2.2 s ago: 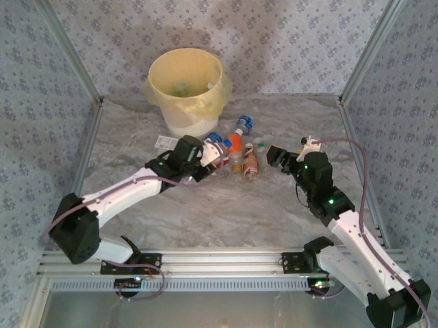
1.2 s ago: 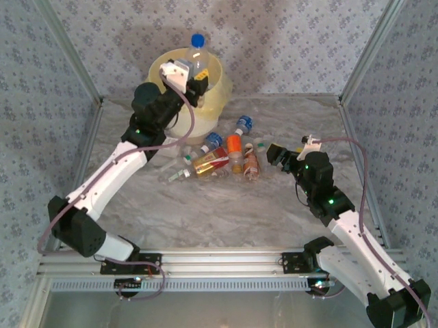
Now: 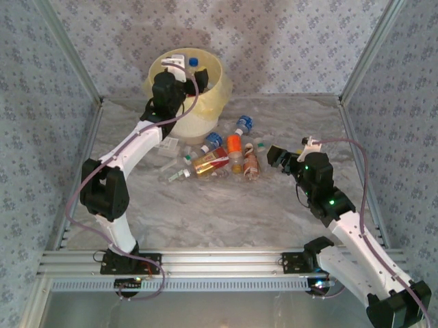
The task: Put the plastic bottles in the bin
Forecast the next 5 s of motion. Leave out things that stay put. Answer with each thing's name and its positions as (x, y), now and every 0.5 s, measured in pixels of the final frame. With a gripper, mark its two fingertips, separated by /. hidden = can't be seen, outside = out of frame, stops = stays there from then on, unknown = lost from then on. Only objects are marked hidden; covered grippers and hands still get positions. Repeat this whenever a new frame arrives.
clear bottle with green cap: (264, 158) (264, 158) (264, 158) (264, 158) (264, 158) (266, 157) (270, 155) (273, 145) (244, 147) (224, 146) (221, 145)
robot's left gripper: (182, 66)/(203, 67) (175, 65)/(200, 65) (163, 75)/(188, 72) (150, 114)/(174, 110) (143, 126)/(167, 122) (142, 126)/(167, 122) (148, 132)/(172, 128) (163, 131)/(184, 128) (197, 126)/(213, 124) (219, 125)/(232, 125) (223, 125)/(231, 126)
robot's right gripper: (275, 145)/(298, 151) (275, 146)/(298, 152) (275, 148)/(298, 155) (270, 163)/(295, 167) (262, 164)/(281, 164) (263, 165)/(278, 165) (272, 166)/(286, 167) (267, 157)/(281, 157) (239, 161)/(252, 157) (224, 161)/(236, 155) (218, 161)/(229, 155)

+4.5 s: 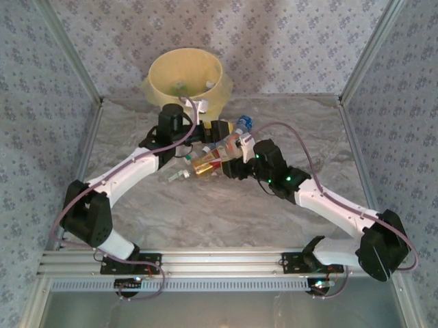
clear bottle with green cap: (224, 146) (221, 145) (217, 144) (209, 131) (198, 100) (185, 71) (174, 65) hidden hidden hidden hidden
robot's left gripper: (219, 125)/(233, 125) (223, 125)/(230, 126) (223, 123)/(229, 124) (212, 117)/(219, 117) (194, 91)/(204, 91) (173, 39)/(185, 41) (167, 45)/(178, 45) (166, 70)/(190, 66) (159, 78)/(185, 78) (167, 118)/(189, 132) (169, 154)/(186, 170)
robot's right gripper: (224, 160)/(235, 155) (218, 161)/(229, 156) (217, 161)/(234, 152) (240, 155)/(263, 147) (254, 148)/(279, 147) (256, 146)/(281, 146) (257, 145)/(281, 146) (258, 146)/(282, 147) (260, 147)/(284, 149) (265, 146)/(289, 150) (266, 146)/(291, 150)

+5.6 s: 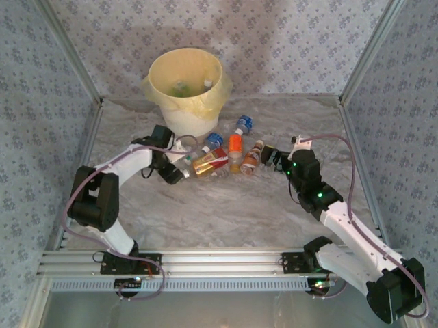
clear bottle with green cap: (177, 169) (178, 167) (179, 164) (190, 152) (215, 129) (209, 100) (197, 69) (188, 48) (188, 72) (188, 91) (187, 91)
robot's left gripper: (163, 162)/(176, 177) (167, 167)/(176, 177) (166, 159)/(175, 168) (180, 151)/(190, 161) (209, 132)/(218, 143) (217, 92)/(228, 103) (200, 59)/(215, 63) (181, 52)/(196, 50) (172, 56)/(197, 52) (168, 62)/(194, 58) (145, 95)/(171, 85)
robot's right gripper: (270, 145)/(294, 150) (270, 145)/(294, 150) (271, 146)/(295, 151) (272, 145)/(296, 150) (274, 145)/(297, 149) (274, 144)/(298, 149) (275, 144)/(299, 149) (275, 147)/(299, 152) stops

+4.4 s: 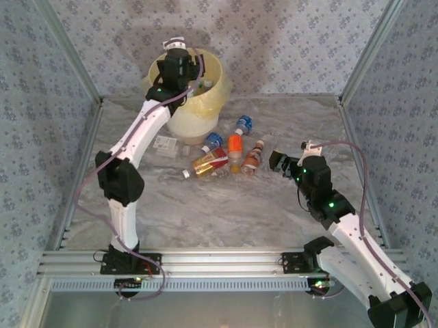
square clear bottle with white label: (169, 146) (169, 146) (169, 146) (170, 146) (174, 150) (181, 158) (183, 159) (184, 158) (184, 154) (179, 150) (172, 148)
robot's left gripper: (169, 60)/(196, 56) (151, 85)/(177, 77) (120, 138)/(137, 120) (137, 142)/(154, 133) (153, 152)/(166, 147) (157, 169)/(177, 163) (165, 153)/(183, 168) (165, 156)/(176, 174) (168, 153)/(177, 170) (169, 154)/(176, 163) (164, 152)/(173, 160)
robot's right gripper: (278, 150)/(302, 156) (277, 149)/(301, 154) (273, 148)/(296, 153) (272, 148)/(296, 153) (272, 148)/(296, 153) (270, 148)/(293, 153) (268, 146)/(291, 151) stops

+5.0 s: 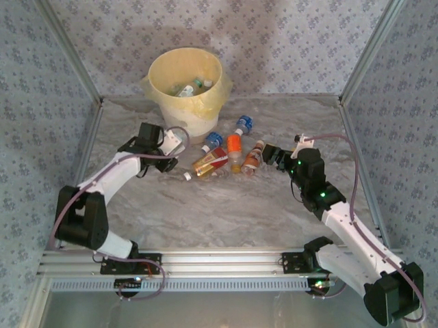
square clear bottle with white label: (172, 148) (180, 122) (188, 96) (192, 76) (190, 65) (190, 70) (191, 78) (192, 87) stops
robot's left gripper: (164, 152)/(173, 160) (167, 139)/(178, 148) (189, 121)/(199, 130) (185, 76)/(198, 83) (177, 68)/(189, 77) (187, 75)/(197, 85) (188, 74)/(204, 89) (183, 74)/(203, 86) (173, 106)/(197, 112) (159, 118)/(185, 121) (164, 121)/(190, 124)
robot's right gripper: (270, 144)/(293, 149) (268, 143)/(290, 148) (270, 142)/(292, 147) (275, 143)/(298, 148) (277, 145)/(300, 151) (277, 146)/(300, 152) (278, 146)/(301, 153) (273, 151)/(296, 158) (253, 156)/(274, 163) (244, 158)/(263, 163) (249, 160)/(262, 165)

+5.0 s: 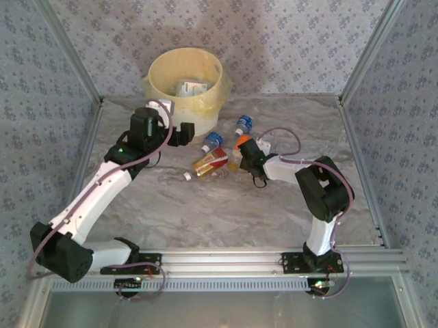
bottle with brown label: hidden (260, 149) (249, 147) (238, 145) (232, 142) (224, 136) (209, 117) (192, 84) (174, 68) (169, 81) (169, 92)
robot's left gripper: (164, 121)/(190, 124) (168, 124)/(193, 124) (203, 129)/(221, 126) (228, 134)/(242, 129) (232, 131)/(239, 129) (231, 130)/(237, 128) (210, 113)/(217, 111) (184, 60)/(194, 60) (162, 43)/(173, 44) (150, 49)/(174, 51) (151, 55)/(178, 54)
robot's right gripper: (249, 160)/(262, 165) (255, 161)/(268, 164) (244, 156)/(256, 154) (226, 154)/(237, 150) (222, 152)/(233, 148) (219, 159)/(239, 149) (248, 146)/(273, 144) (263, 144)/(288, 148) stops

